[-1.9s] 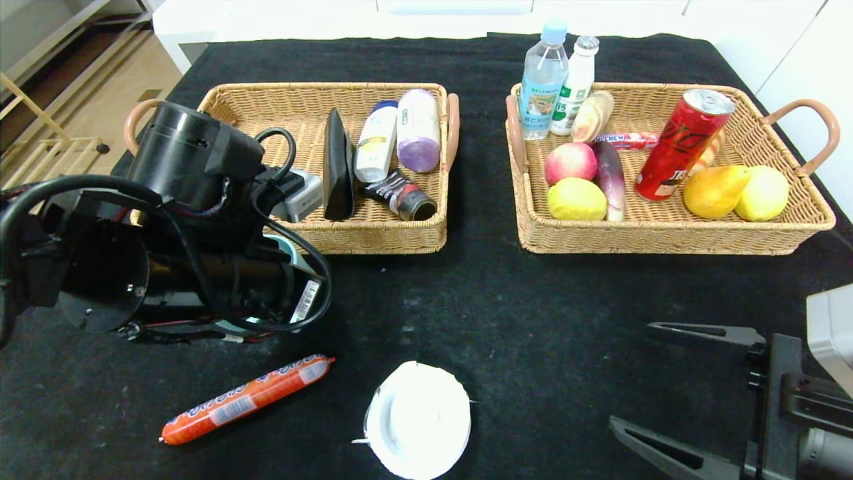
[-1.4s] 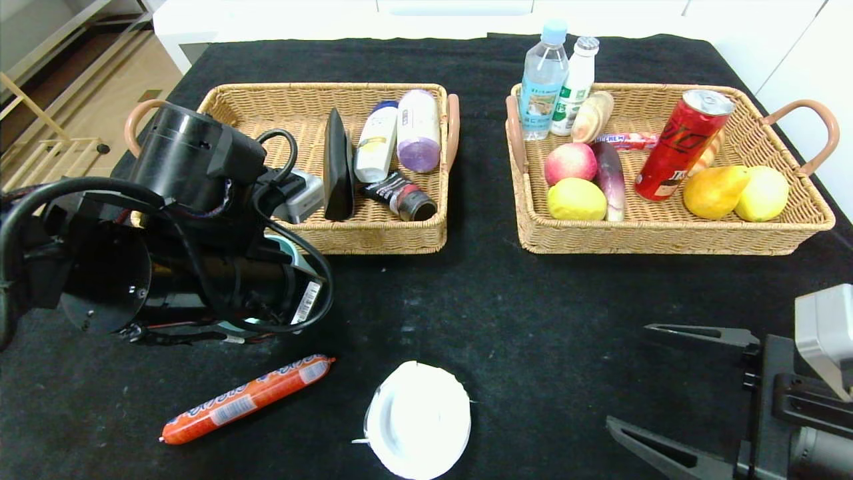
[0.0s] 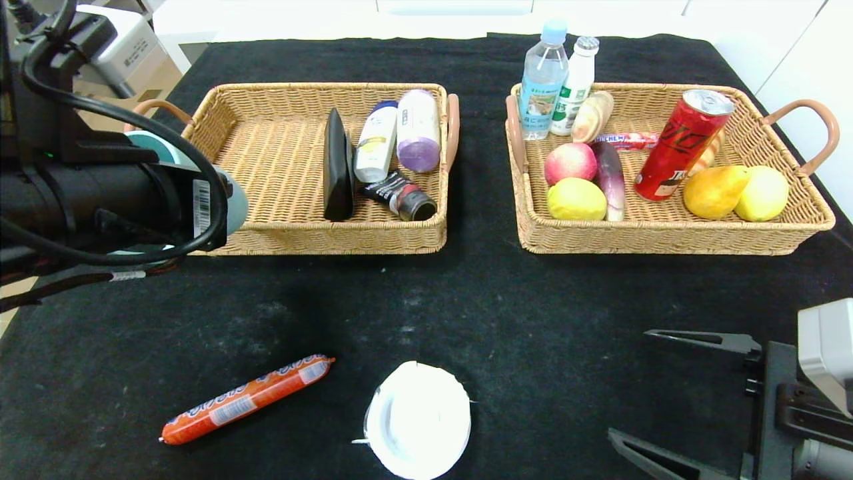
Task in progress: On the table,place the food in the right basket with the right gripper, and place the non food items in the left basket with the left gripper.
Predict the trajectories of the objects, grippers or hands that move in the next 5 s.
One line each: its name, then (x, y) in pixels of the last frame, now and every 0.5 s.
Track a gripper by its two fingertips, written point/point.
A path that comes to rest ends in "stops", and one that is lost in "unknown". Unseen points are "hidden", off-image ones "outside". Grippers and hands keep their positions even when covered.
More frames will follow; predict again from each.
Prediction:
teal cup: (189, 197) (213, 164) (248, 139) (259, 145) (270, 152) (280, 162) (289, 184) stops
robot's left gripper: (218, 187)/(228, 189) (243, 146)/(253, 148) (276, 128)/(284, 129) (271, 119)/(279, 120) (275, 127)/(287, 129) (258, 131)/(308, 137) (244, 148)/(312, 158) (274, 224)/(351, 251) (316, 304)/(387, 353) (348, 329)/(414, 390) (349, 334)/(411, 393)

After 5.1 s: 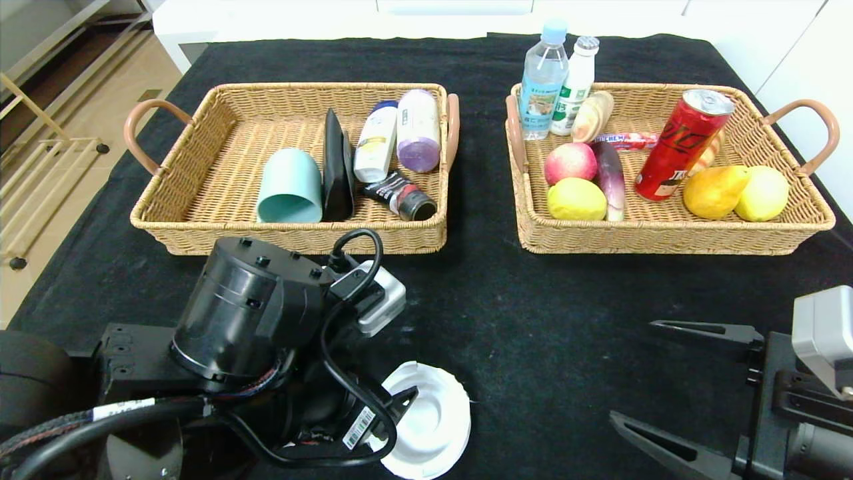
white bowl: (418, 420) (418, 420) (409, 399) (409, 396) (412, 389) (416, 381) (394, 308) (371, 231) (351, 164) (354, 160) (357, 156)
robot's left gripper: (349, 333)/(411, 391) (353, 336)/(413, 394) (376, 358)/(390, 372) (384, 365)/(387, 368) (385, 367)/(388, 370) (388, 350)/(391, 353) (374, 285)/(378, 287) (313, 202)/(318, 203) (310, 149)/(315, 150) (319, 137)/(324, 137) (311, 132)/(345, 136)

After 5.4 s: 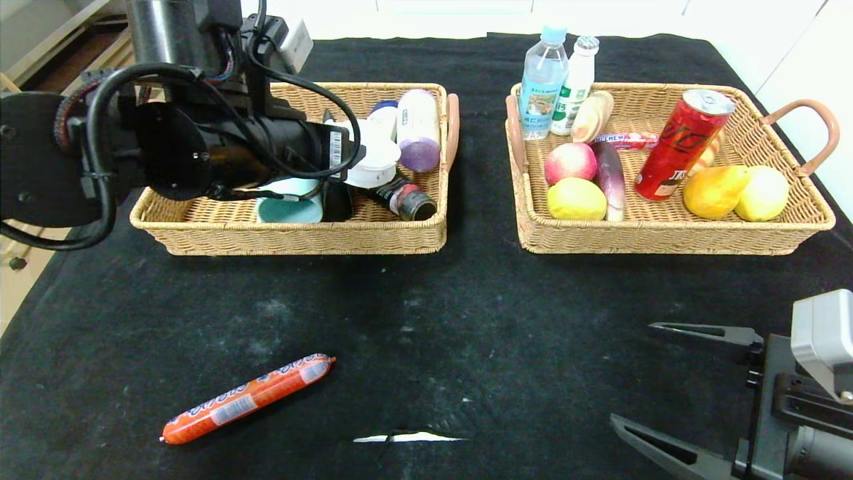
orange wrapped sausage: (248, 399) (248, 399) (248, 399) (248, 399) (248, 399) (248, 400) (248, 411) (250, 411) (261, 394) (276, 377) (355, 351)
robot's left gripper: (302, 140)/(357, 150) (266, 234)/(327, 277) (230, 328)/(283, 401) (233, 367)/(285, 438) (241, 362)/(295, 424) (252, 380)/(282, 415) (263, 394)/(275, 409) (265, 401)/(277, 416) (261, 400)/(274, 415) (283, 354)/(299, 365) (357, 334)/(375, 336)
robot's right gripper: (619, 418)/(656, 331) (616, 423)/(653, 336) (613, 427)/(649, 339) (613, 428)/(648, 340) (611, 429)/(647, 341) (609, 429)/(645, 342) (609, 429)/(644, 343) (608, 429)/(644, 343) (609, 428)/(645, 342) (620, 411)/(658, 326) (628, 397)/(668, 313)

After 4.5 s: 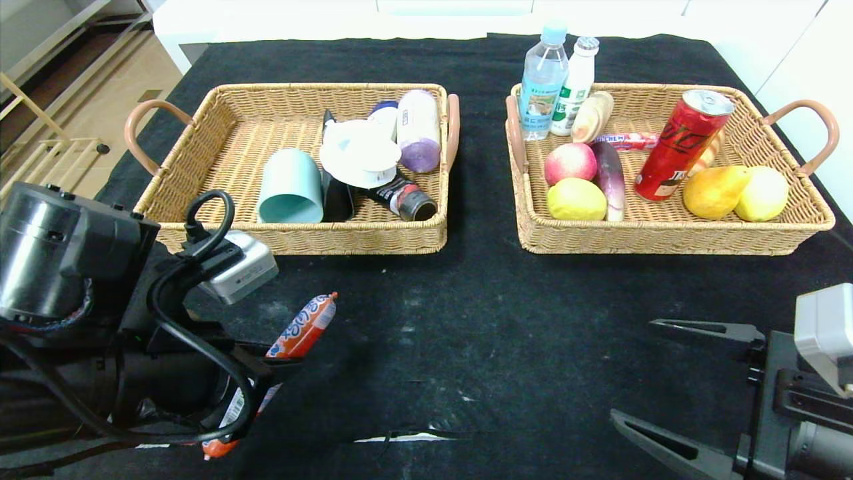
orange wrapped sausage: (271, 379) (350, 353) (436, 329) (469, 335) (481, 342) (483, 345) (487, 347) stops
robot's left gripper: (279, 355)/(295, 366) (352, 334)/(370, 337) (434, 311)/(452, 312) (472, 314)/(490, 314) (475, 327)/(492, 327) (470, 325)/(494, 326) (451, 323)/(505, 329) (414, 333)/(474, 375) (370, 336)/(428, 393) (336, 335)/(391, 398) (307, 308)/(363, 368)
robot's right gripper: (619, 413)/(657, 328) (628, 398)/(668, 314) (631, 383)/(673, 303) (628, 385)/(669, 306) (622, 394)/(662, 313) (619, 396)/(659, 316) (616, 398)/(656, 318) (615, 399)/(654, 319) (602, 398)/(641, 323) (571, 368)/(638, 320) (518, 337)/(609, 316)

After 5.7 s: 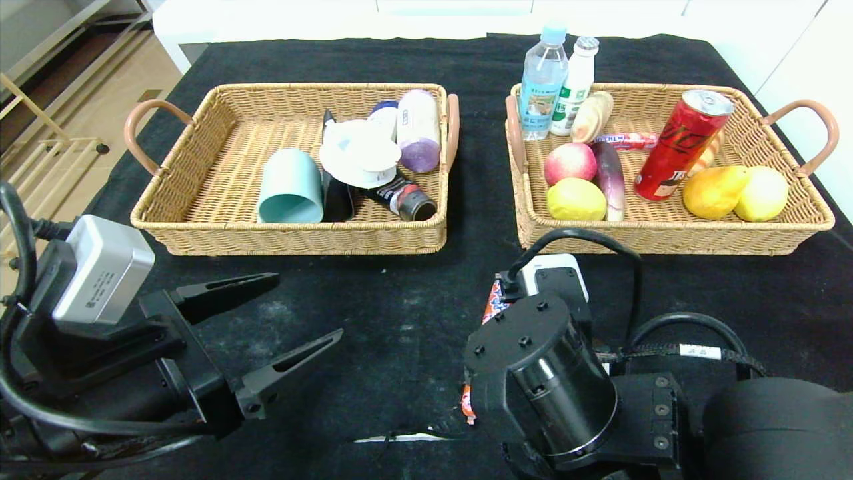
orange wrapped sausage: (489, 348) (489, 348) (489, 348) hidden hidden (501, 343) (529, 315) (566, 241) (603, 166) (622, 160) hidden
robot's right gripper: (478, 339)/(563, 332) (468, 342)/(551, 336) (466, 349)/(545, 342) (492, 350)/(518, 347) (496, 350)/(516, 348) (495, 350)/(515, 348) (517, 300)/(539, 295) (564, 175)/(586, 172) (587, 138)/(609, 136) (603, 135)/(624, 133) (590, 136)/(649, 131)

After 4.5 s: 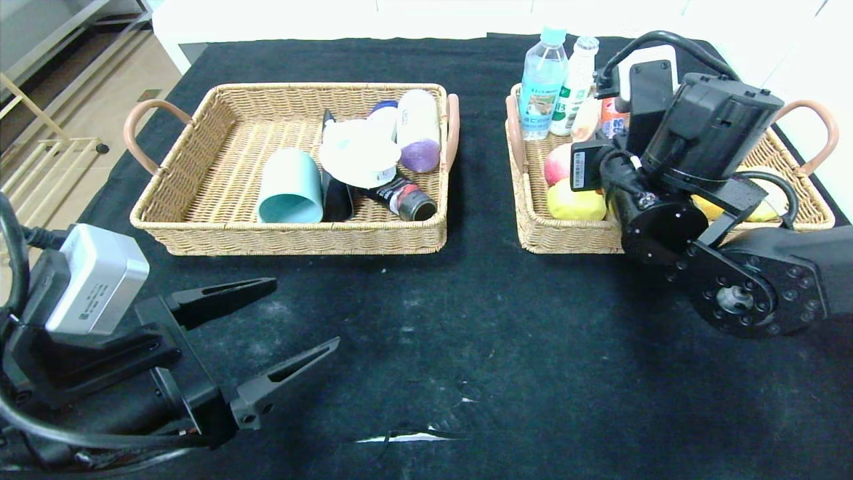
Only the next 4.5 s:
orange wrapped sausage: (622, 160) hidden hidden hidden (662, 204) stops
robot's left gripper: (276, 288)/(334, 347) (276, 288)/(334, 349) (277, 287)/(334, 350) (252, 268)/(316, 328) (144, 298)/(222, 354) outside/(57, 427) outside outside outside outside
robot's right gripper: (602, 135)/(623, 134) (591, 136)/(648, 131) (581, 146)/(659, 134) (624, 190)/(725, 161) (741, 314)/(831, 263) outside outside outside outside outside

